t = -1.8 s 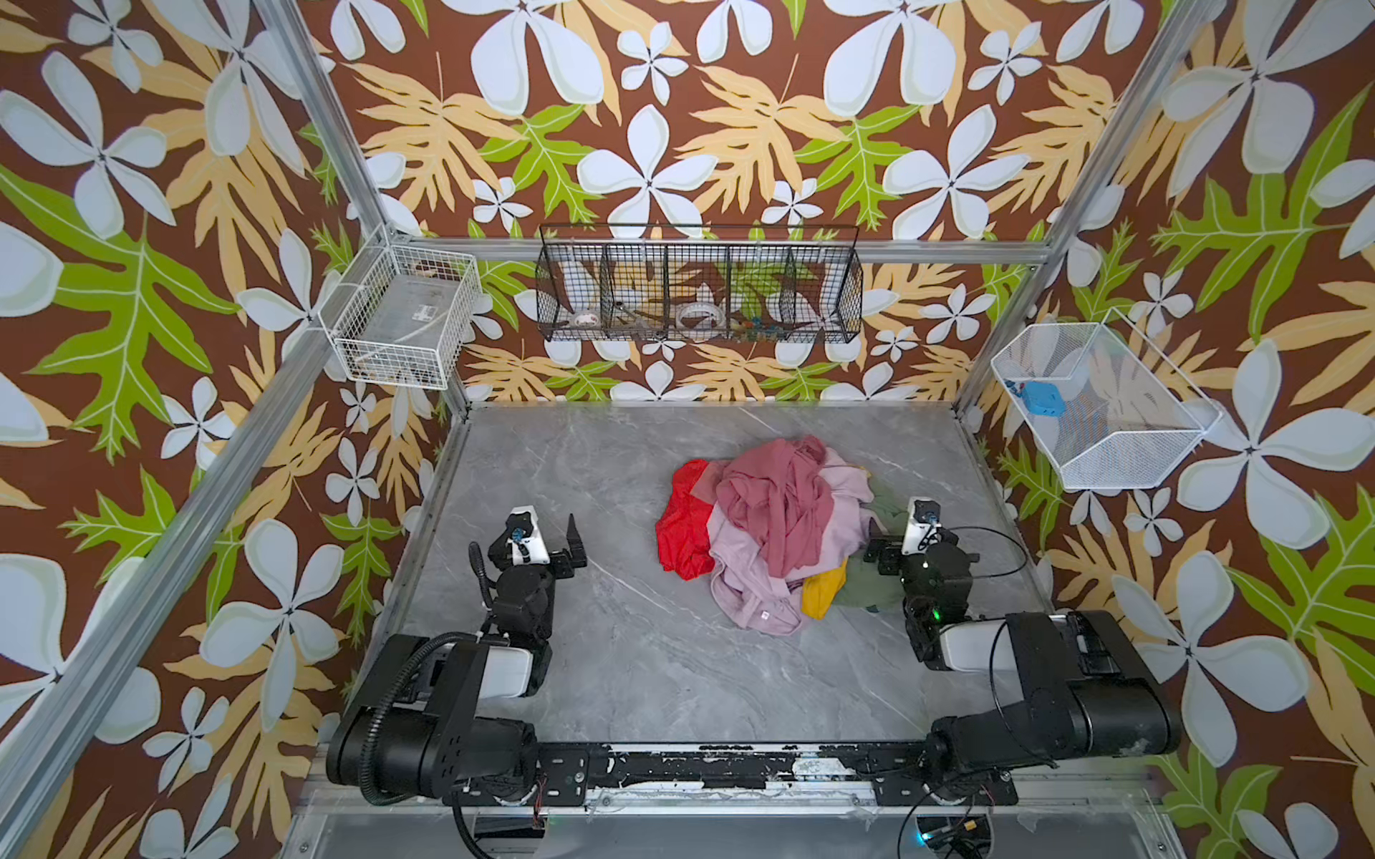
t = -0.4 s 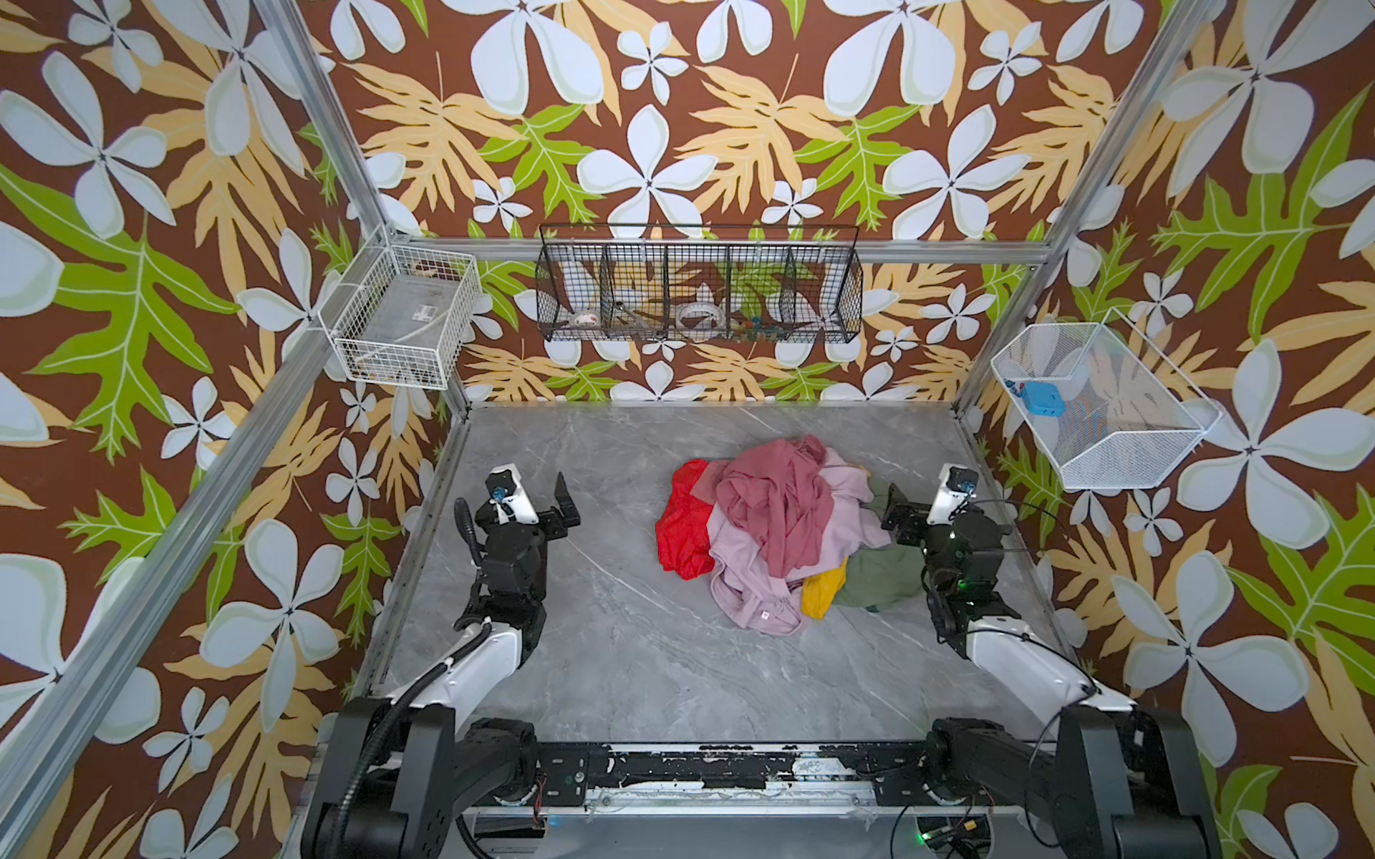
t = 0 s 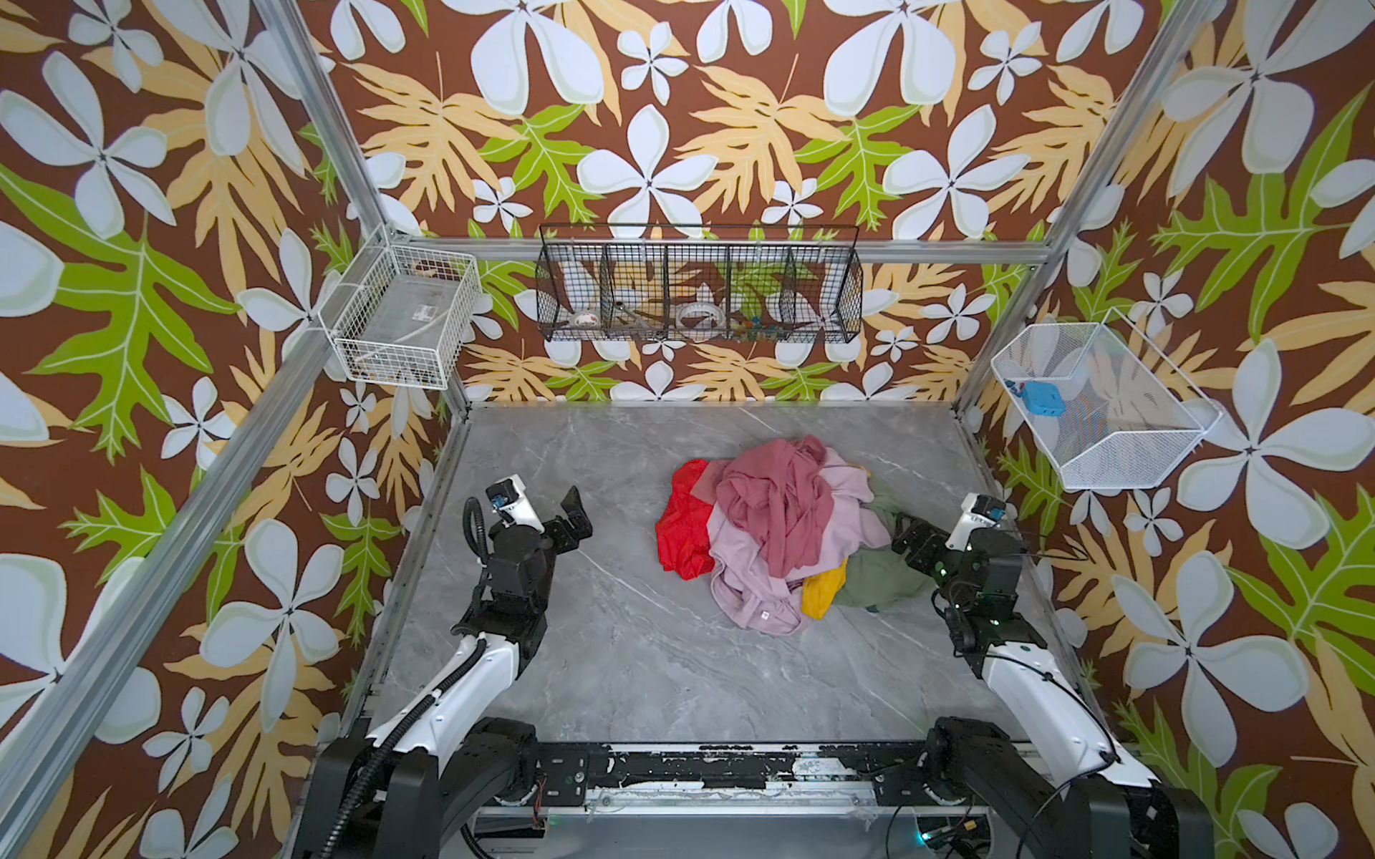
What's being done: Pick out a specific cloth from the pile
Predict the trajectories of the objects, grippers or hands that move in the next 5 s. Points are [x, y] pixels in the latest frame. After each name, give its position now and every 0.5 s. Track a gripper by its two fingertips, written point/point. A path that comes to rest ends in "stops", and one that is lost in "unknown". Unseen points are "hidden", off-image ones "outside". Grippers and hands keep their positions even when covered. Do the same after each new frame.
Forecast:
green cloth: [870, 550] [870, 550] [870, 550] [872, 546] [891, 532] [909, 523] [921, 512] [900, 483] [848, 460] [780, 447] [738, 456]
robot's left gripper: [522, 507]/[574, 490] [550, 519]/[602, 508] [566, 516]/[619, 510] [569, 512]/[622, 507] [585, 510]/[638, 509] [616, 506]/[669, 510] [624, 505]/[676, 509] [629, 501]/[680, 506] [627, 501]/[679, 504] [637, 495]/[688, 507] [637, 475]/[690, 493]
robot's right gripper: [900, 515]/[942, 536] [893, 560]/[915, 582] [878, 576]/[893, 590] [892, 559]/[893, 560] [907, 520]/[908, 521] [919, 483]/[920, 484] [943, 453]/[944, 454] [947, 422]/[948, 423] [876, 381]/[877, 380] [781, 370]/[782, 370] [703, 364]/[704, 364]

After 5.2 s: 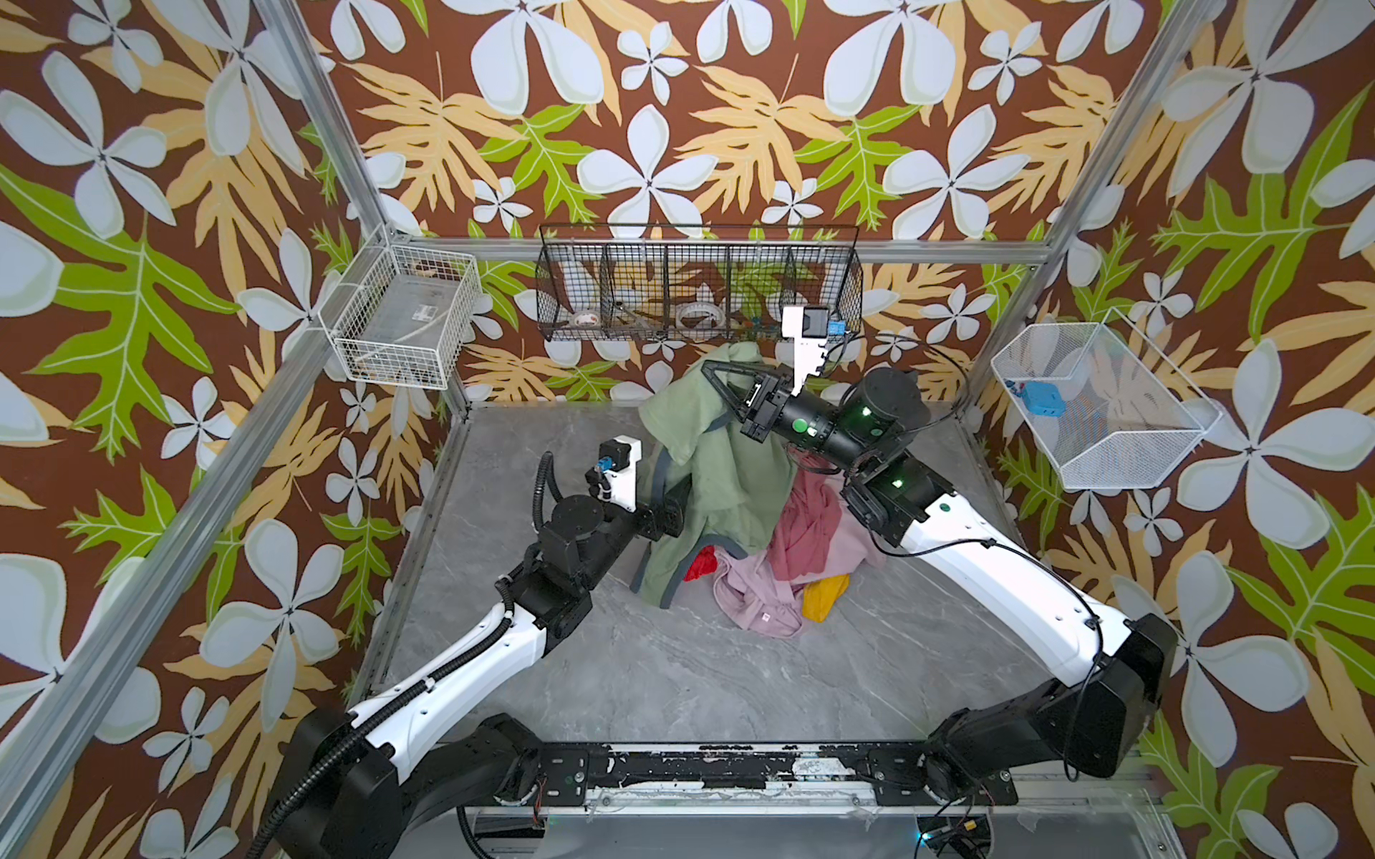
green cloth: [718, 468] [720, 472] [686, 466] [549, 470] [569, 522] [567, 529] [567, 534] [572, 536] [580, 539] [582, 551] [582, 552]
robot's left gripper: [635, 458]/[690, 477] [672, 460]/[675, 461] [630, 411]/[634, 412] [537, 359]/[543, 359] [539, 447]/[544, 448] [505, 473]/[510, 472] [488, 496]/[492, 496] [549, 495]/[553, 496] [588, 522]/[591, 523] [592, 541]/[597, 541] [576, 521]/[608, 517]
robot's right gripper: [703, 367]/[704, 366] [705, 378]/[706, 377] [731, 392]/[774, 395] [754, 418]/[801, 421] [761, 429]/[810, 432] [764, 433]/[813, 436] [760, 434]/[809, 437] [759, 435]/[809, 438] [761, 436]/[811, 439] [767, 444]/[818, 446] [774, 448]/[827, 447]

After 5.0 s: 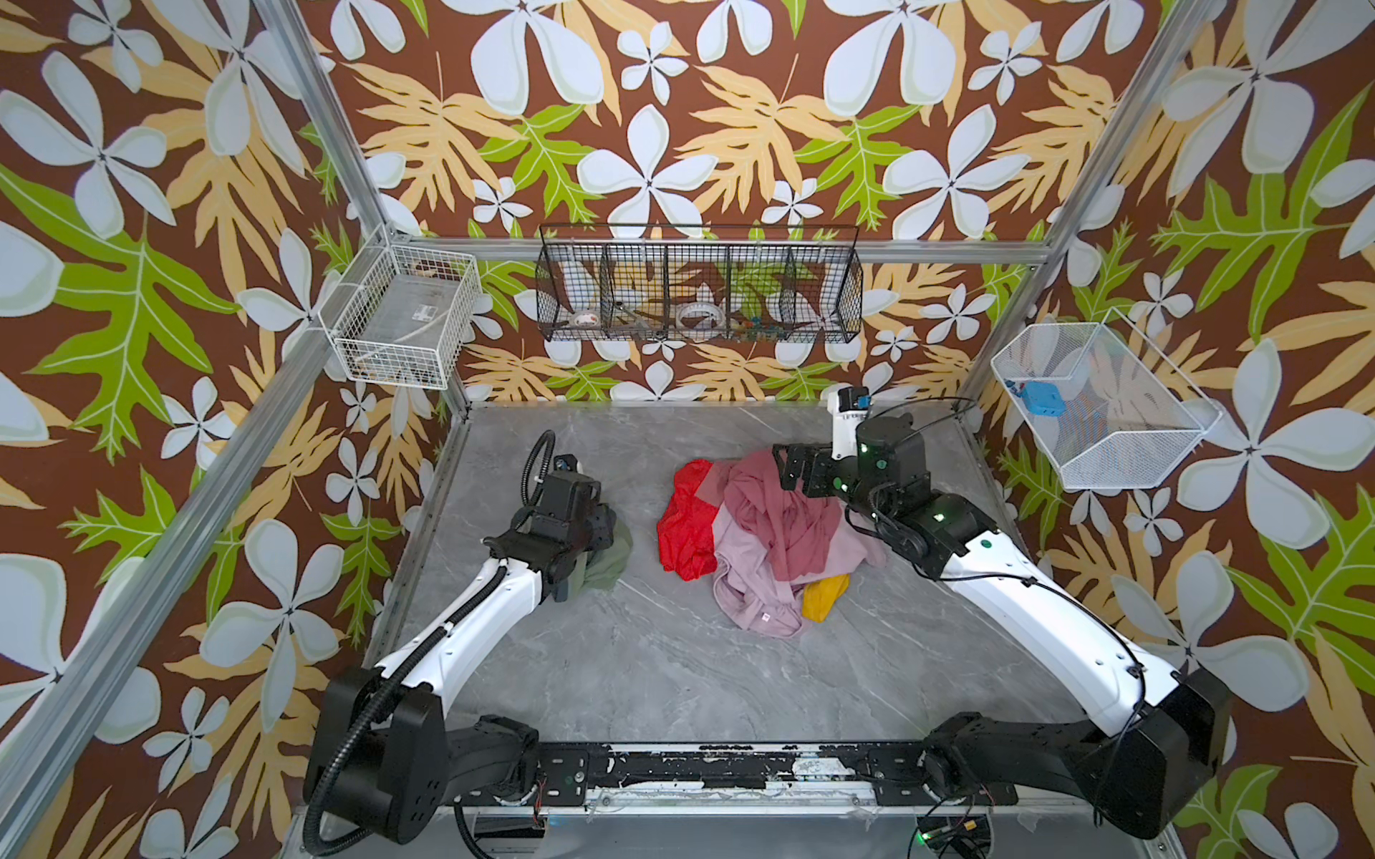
green cloth: [582, 552] [582, 550] [578, 539] [568, 511] [564, 500] [561, 498] [561, 498] [561, 498] [561, 498] [561, 491] [561, 482]
robot's left gripper: [574, 521]/[607, 517] [568, 544]/[601, 542] [573, 546]/[606, 546] [560, 505]/[590, 504] [559, 492]/[590, 492] [557, 493]/[594, 492] [550, 508]/[600, 504] [544, 500]/[596, 493] [535, 493]/[581, 478] [553, 488]/[584, 478] [550, 481]/[588, 474]
robot's right gripper: [774, 448]/[827, 447] [776, 451]/[830, 448] [786, 452]/[841, 450] [789, 457]/[845, 455] [804, 465]/[861, 464] [806, 468]/[862, 468] [807, 467]/[862, 466] [803, 470]/[858, 469] [803, 468]/[857, 467] [809, 473]/[864, 472] [813, 481]/[868, 480]

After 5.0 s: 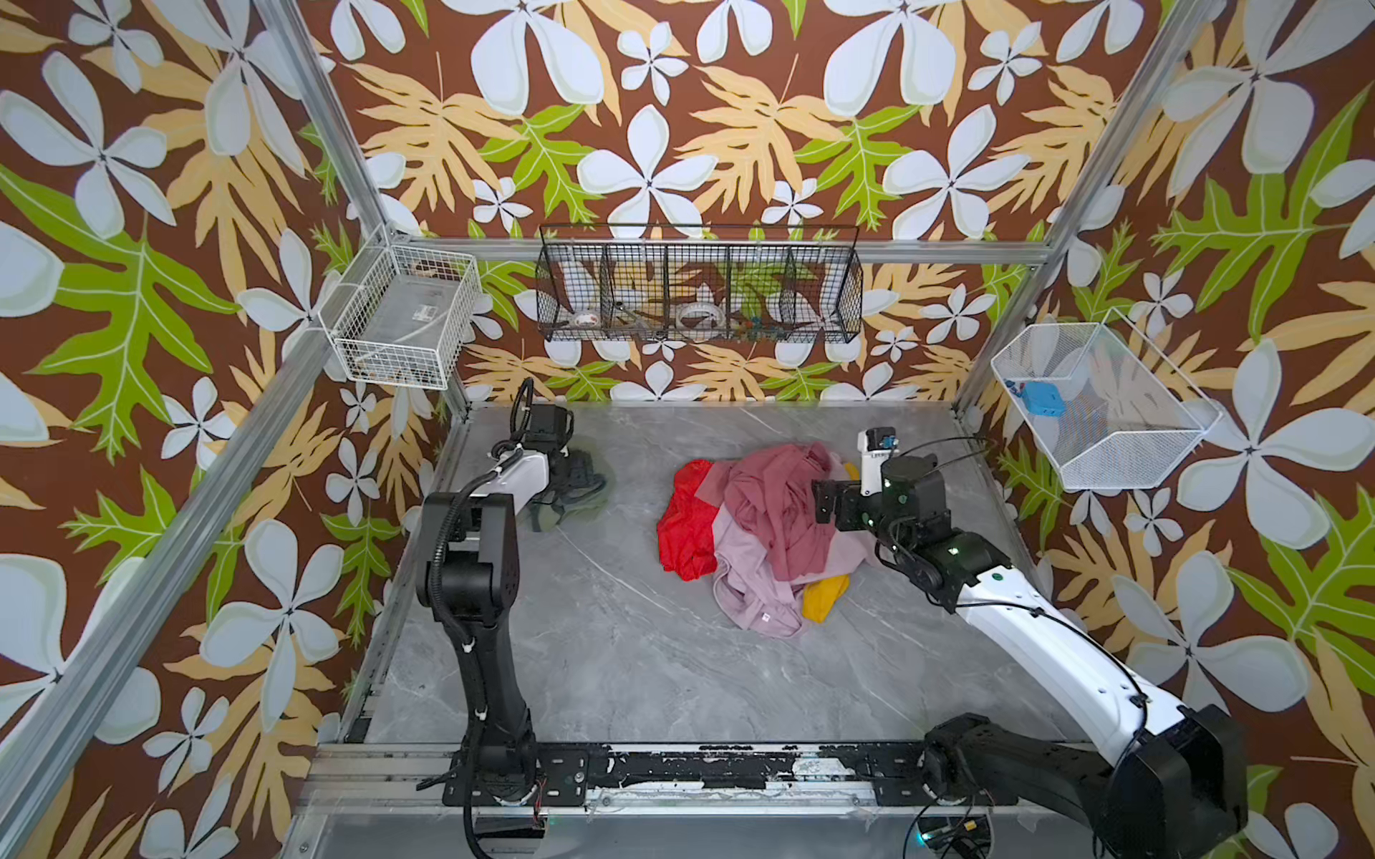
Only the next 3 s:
robot's left gripper: [548, 480]/[588, 474] [539, 472]/[591, 462] [503, 520]/[559, 503] [491, 535]/[548, 516] [499, 533]/[554, 518] stops
robot's right gripper: [814, 484]/[869, 481] [855, 508]/[911, 503] [883, 513]/[938, 514] [876, 527]/[929, 528] stops

